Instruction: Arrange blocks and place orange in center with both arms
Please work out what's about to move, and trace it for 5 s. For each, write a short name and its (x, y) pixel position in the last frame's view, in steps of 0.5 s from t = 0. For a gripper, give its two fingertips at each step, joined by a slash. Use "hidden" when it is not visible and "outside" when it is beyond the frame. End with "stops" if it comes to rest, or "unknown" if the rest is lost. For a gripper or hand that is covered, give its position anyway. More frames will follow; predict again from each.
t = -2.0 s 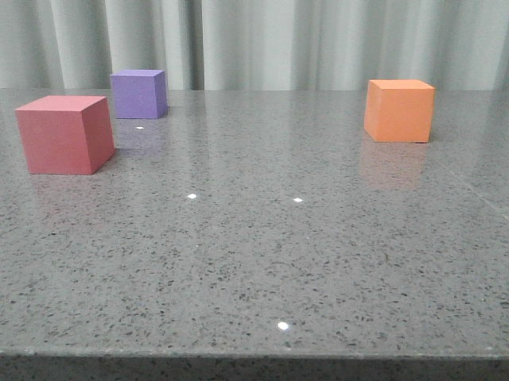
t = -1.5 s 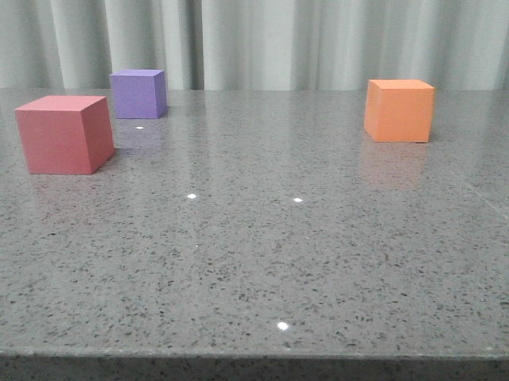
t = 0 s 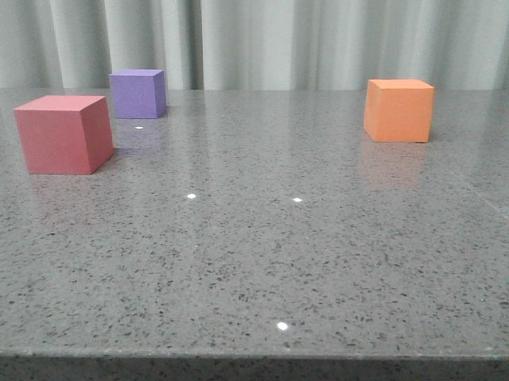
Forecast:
orange block: (400, 110) (400, 110) (400, 110) (401, 110) (394, 103) (345, 75) (278, 93) (248, 106) (247, 110) stops
right gripper: outside (484, 18)/(500, 24) (394, 44)/(461, 48) (375, 77)/(439, 78) (365, 102)/(429, 95) (317, 73)/(380, 66) (250, 92)/(307, 90) (216, 99)/(279, 104) (235, 49)/(305, 58) (309, 2)/(384, 8) outside

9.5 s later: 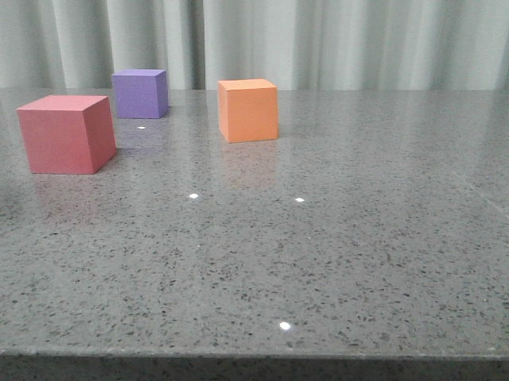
orange block: (247, 110) (247, 110) (247, 110) (247, 110) (247, 101) (247, 92) (236, 29) (146, 0) (103, 32) (102, 61) (108, 88)
left gripper: outside outside (205, 21)/(288, 16) (201, 47)/(279, 42) (207, 62)/(277, 59) (213, 77)/(275, 77) outside outside (61, 31)/(130, 40) (67, 52)/(134, 62) (75, 79)/(138, 89)

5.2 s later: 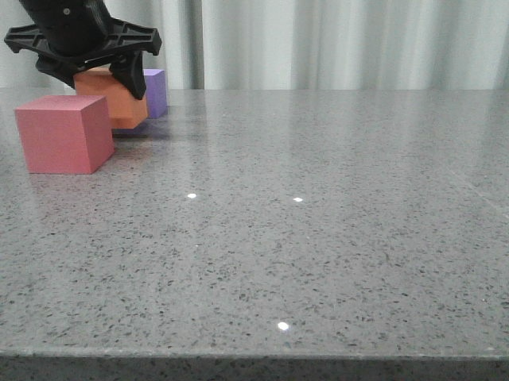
orange block: (111, 98) (110, 104) (110, 110) stops
left gripper: (78, 90)/(140, 99) (78, 88)/(146, 96) (79, 86)/(151, 92) outside outside outside outside outside outside outside outside

